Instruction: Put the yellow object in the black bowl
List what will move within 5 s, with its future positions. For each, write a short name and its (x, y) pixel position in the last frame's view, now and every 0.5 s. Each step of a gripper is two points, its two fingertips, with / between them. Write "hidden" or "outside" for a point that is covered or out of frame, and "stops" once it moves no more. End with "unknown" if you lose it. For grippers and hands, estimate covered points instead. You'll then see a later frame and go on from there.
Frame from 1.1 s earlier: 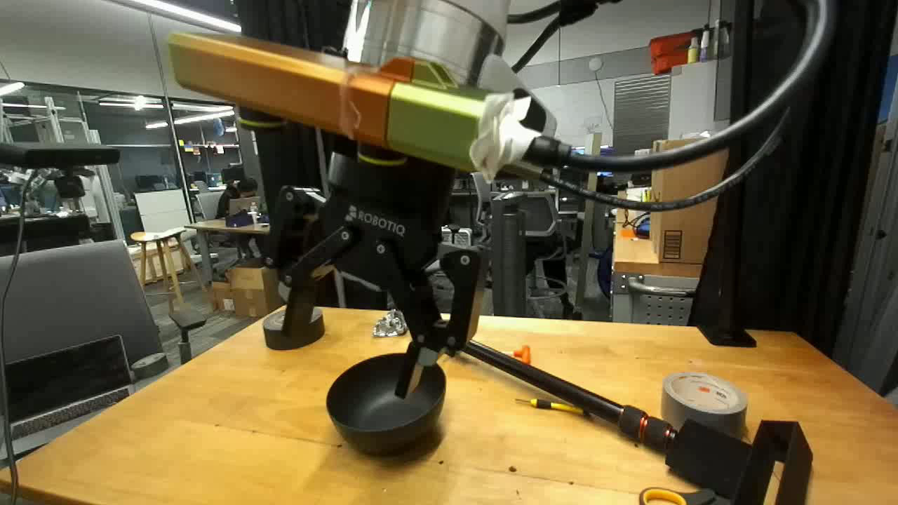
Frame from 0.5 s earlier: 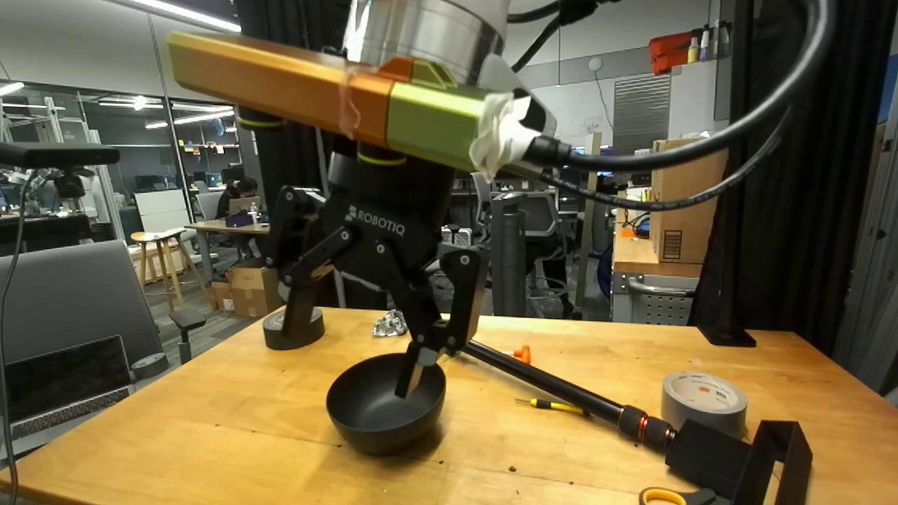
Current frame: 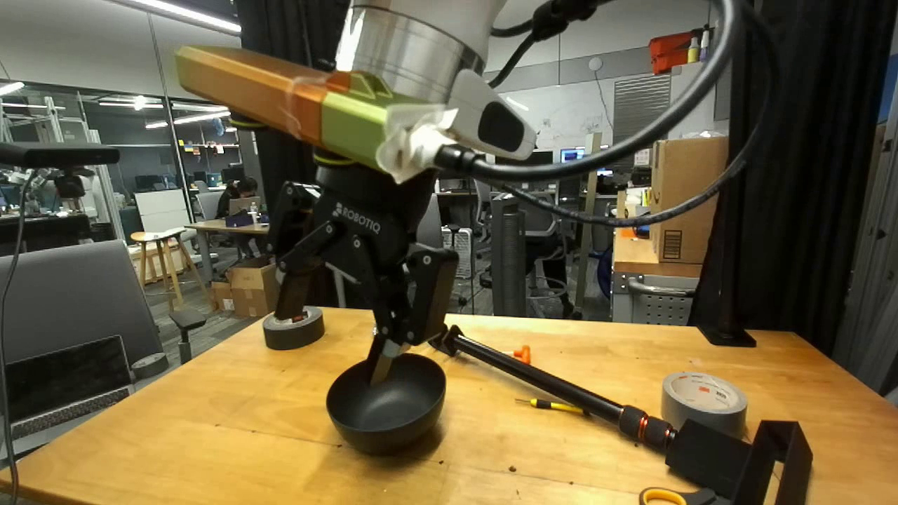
gripper: (376, 378)/(295, 321) (400, 324)/(350, 276) (457, 287)/(427, 248) (486, 323)/(458, 289) (526, 347)/(492, 318) (542, 367)/(507, 338) (537, 393)/(505, 361) (512, 403)/(478, 372) (534, 419)/(490, 388) (537, 431)/(495, 398) (561, 428)/(524, 393)

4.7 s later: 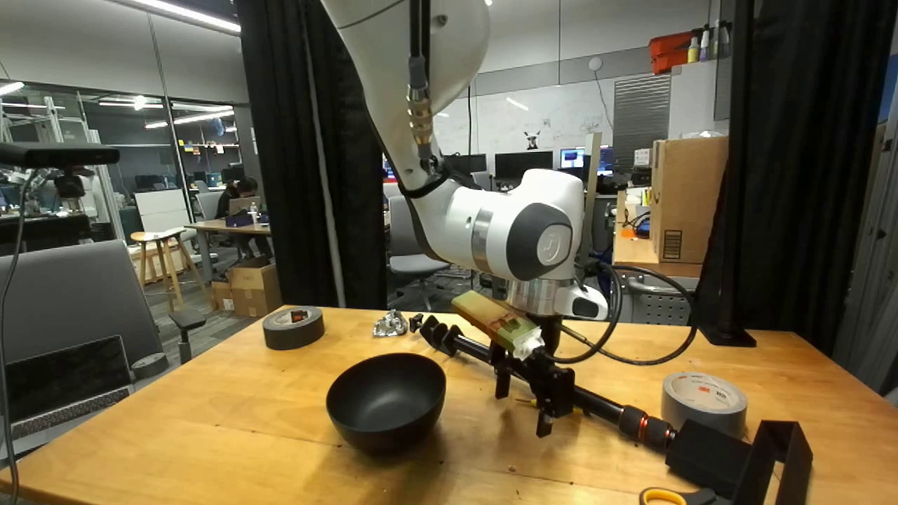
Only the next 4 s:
yellow screwdriver: (553, 405) (553, 410) (554, 415) (554, 416) (549, 413) (511, 415) (444, 402) (392, 364) (341, 325)
black telescopic pole with mount: (629, 419) (630, 420) (631, 421) (631, 421) (622, 424) (568, 438) stops
scissors with yellow and grey handles: (693, 499) (693, 499) (693, 499) (693, 500) (696, 500) (720, 492) stops
gripper: (542, 433)/(503, 399) (567, 426)/(530, 391) (561, 425)/(541, 408) (558, 421)/(553, 417) (557, 416)/(552, 411) (517, 415)/(512, 411) (447, 395)/(443, 391) (393, 327)/(389, 324) (342, 320)/(336, 316)

